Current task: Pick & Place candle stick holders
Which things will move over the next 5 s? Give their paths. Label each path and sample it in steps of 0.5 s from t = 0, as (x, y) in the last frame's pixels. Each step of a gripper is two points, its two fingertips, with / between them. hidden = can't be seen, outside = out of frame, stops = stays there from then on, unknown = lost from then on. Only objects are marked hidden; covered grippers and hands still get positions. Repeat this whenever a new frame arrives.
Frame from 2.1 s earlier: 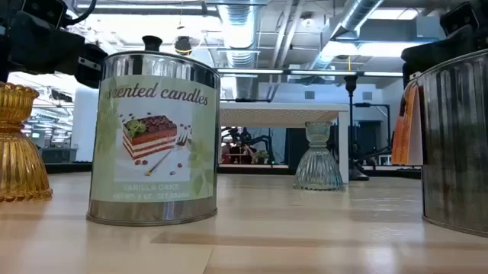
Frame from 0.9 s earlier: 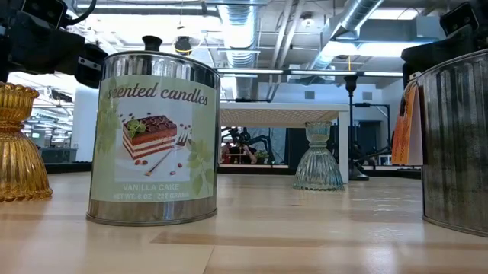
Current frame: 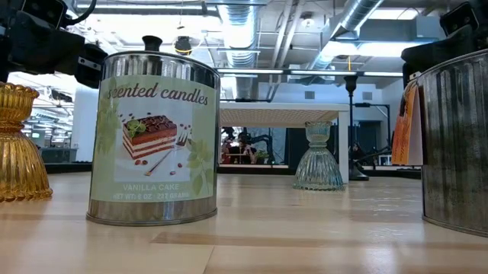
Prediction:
left gripper: (131, 88)/(120, 88) (131, 90)/(119, 90) (131, 92)/(117, 92) (133, 96)/(115, 96) (142, 104)/(111, 106) (151, 116)/(109, 118) (151, 116)/(109, 118) (151, 116)/(109, 118) (152, 117)/(110, 119) (156, 119)/(114, 121) (159, 121)/(119, 122)

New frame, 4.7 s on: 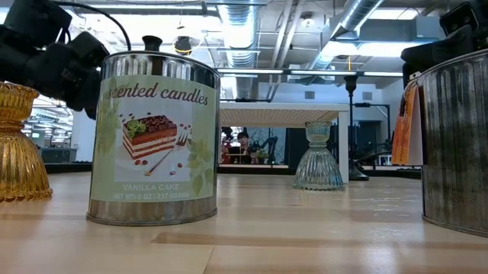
tall black candlestick holder: (150, 113) (150, 113) (150, 113) (150, 113) (150, 113) (150, 113) (170, 74) (190, 36) (207, 9) (211, 29) (215, 50)
left gripper: (157, 120)/(116, 122) (161, 121)/(121, 123) (165, 122)/(127, 123) (167, 122)/(133, 124) (160, 120)/(139, 121) (154, 118)/(146, 119) (174, 76)/(167, 77) (195, 34)/(187, 36) (212, 5)/(205, 7) (217, 29)/(209, 30) (221, 52)/(214, 53)

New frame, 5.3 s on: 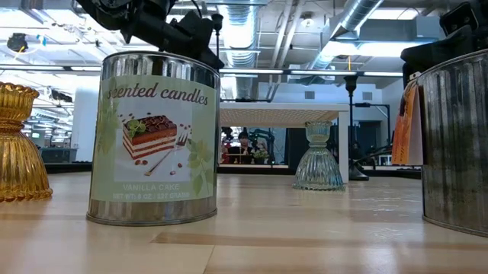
left gripper: (224, 66)/(217, 67) (223, 70)/(216, 71) (224, 73)/(217, 74) (225, 72)/(217, 72) (226, 71)/(217, 72) (228, 69)/(212, 72) (229, 68)/(208, 72) (227, 65)/(207, 71) (216, 52)/(208, 61) (202, 30)/(197, 46) (192, 19)/(184, 35)

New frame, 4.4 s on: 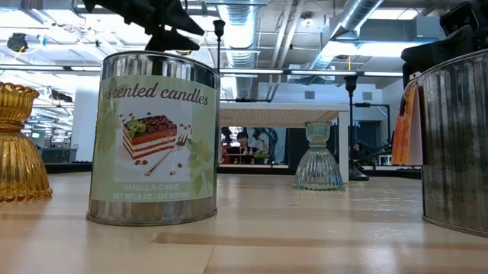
left gripper: (204, 33)/(200, 48) (194, 21)/(187, 38) (184, 10)/(173, 27) (178, 17)/(167, 31) (173, 28)/(162, 39) (172, 31)/(162, 43) (173, 31)/(162, 42) (174, 30)/(163, 41) (175, 28)/(163, 40) stops
right gripper: (404, 84)/(416, 87) (404, 84)/(416, 87) (404, 84)/(416, 87) (392, 90)/(401, 93) (377, 99)/(384, 101) (371, 121)/(378, 122) (370, 125)/(379, 128) (363, 124)/(376, 129) (358, 125)/(373, 130) (357, 135)/(371, 139) (355, 140)/(368, 144)

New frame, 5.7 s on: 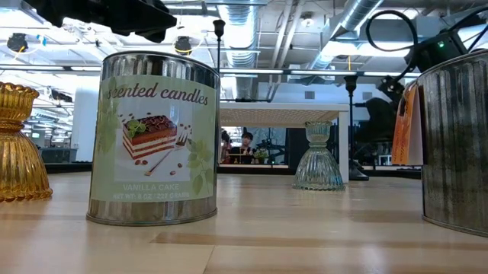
shorter black candlestick holder: (351, 129) (350, 129) (348, 126) (353, 116) (364, 87) (368, 33) (342, 21) (315, 22) (284, 24) (261, 26) (257, 28)
left gripper: (178, 21)/(165, 35) (178, 20)/(165, 35) (178, 20)/(165, 35) (178, 20)/(165, 35) (181, 14)/(168, 27) (188, 0)/(175, 7) (222, 5)/(206, 13) (251, 5)/(240, 12) (263, 2)/(254, 8) (264, 1)/(253, 6) (260, 0)/(248, 4)
right gripper: (351, 137)/(364, 141) (346, 138)/(356, 141) (344, 139)/(350, 141) (350, 133)/(355, 135) (360, 104)/(365, 106) (362, 53)/(368, 55) (338, 38)/(343, 40) (309, 37)/(315, 39) (278, 37)/(283, 39) (255, 36)/(260, 39) (251, 38)/(256, 40)

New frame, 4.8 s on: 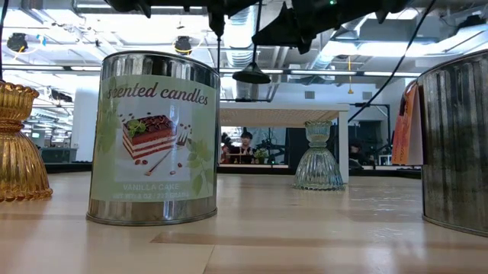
shorter black candlestick holder: (257, 28) (257, 28) (258, 29) (242, 31) (227, 34) (217, 39) (211, 46) (219, 50) stops
left gripper: (261, 0)/(249, 4) (259, 0)/(247, 4) (263, 0)/(255, 1) (250, 2)/(242, 3) (237, 4)/(229, 6) (225, 9)/(218, 11) (218, 19)/(211, 21) (226, 33)/(218, 36) (226, 35)/(217, 37) (226, 33)/(217, 37) (226, 35)/(211, 40)
right gripper: (251, 38)/(256, 40) (251, 37)/(256, 40) (251, 37)/(257, 40) (282, 29)/(290, 31) (312, 21)/(322, 23) (328, 15)/(338, 18) (334, 12)/(342, 15) (334, 14)/(342, 16) (335, 15)/(344, 18) (337, 21)/(345, 23) (339, 22)/(347, 24)

